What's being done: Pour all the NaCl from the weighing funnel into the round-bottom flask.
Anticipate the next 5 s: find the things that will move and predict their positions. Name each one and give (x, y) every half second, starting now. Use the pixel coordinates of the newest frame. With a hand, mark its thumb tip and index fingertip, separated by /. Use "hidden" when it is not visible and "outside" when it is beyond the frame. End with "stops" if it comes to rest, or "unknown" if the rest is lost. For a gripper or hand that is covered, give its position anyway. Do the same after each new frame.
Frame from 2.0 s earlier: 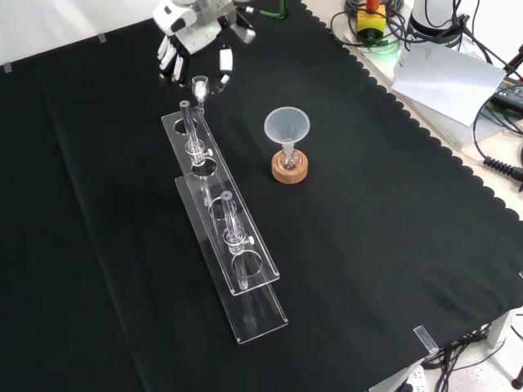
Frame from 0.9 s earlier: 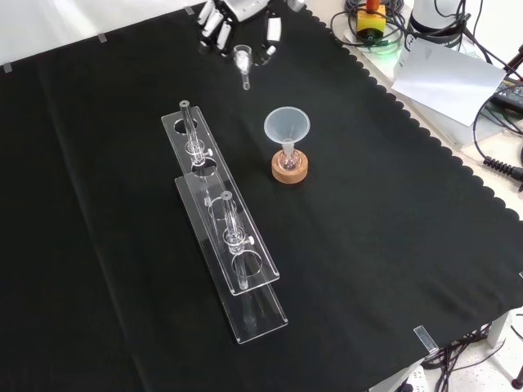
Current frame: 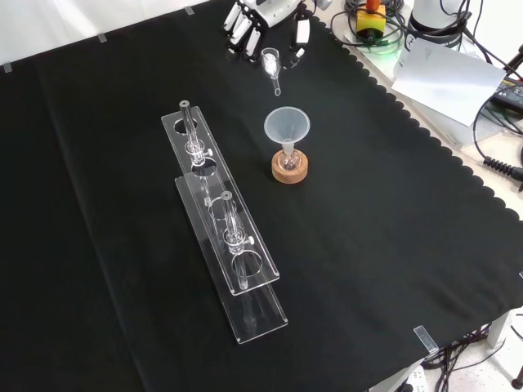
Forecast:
glass weighing funnel: (272, 67) (274, 71) (277, 75) stops
white five-fingered robot hand: (289, 65)/(253, 60) (292, 68)/(256, 66) (295, 70)/(258, 71) (294, 73)/(258, 74) (293, 74)/(256, 75) (293, 75)/(256, 76) (293, 77)/(256, 78) (292, 76)/(255, 78) stops

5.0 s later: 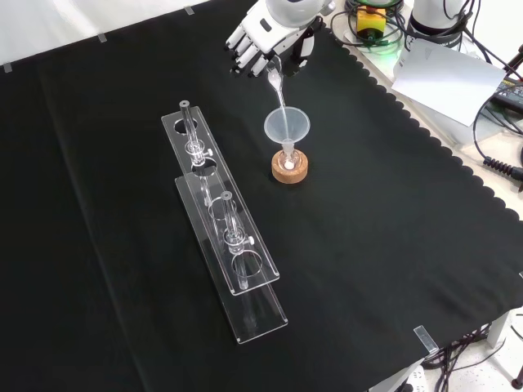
white five-fingered robot hand: (291, 73)/(253, 75) (290, 73)/(253, 76) (291, 73)/(253, 77) (291, 73)/(253, 78) (292, 75)/(254, 81) (293, 74)/(254, 79) (293, 67)/(253, 71) (289, 71)/(250, 76) (295, 75)/(257, 82) stops

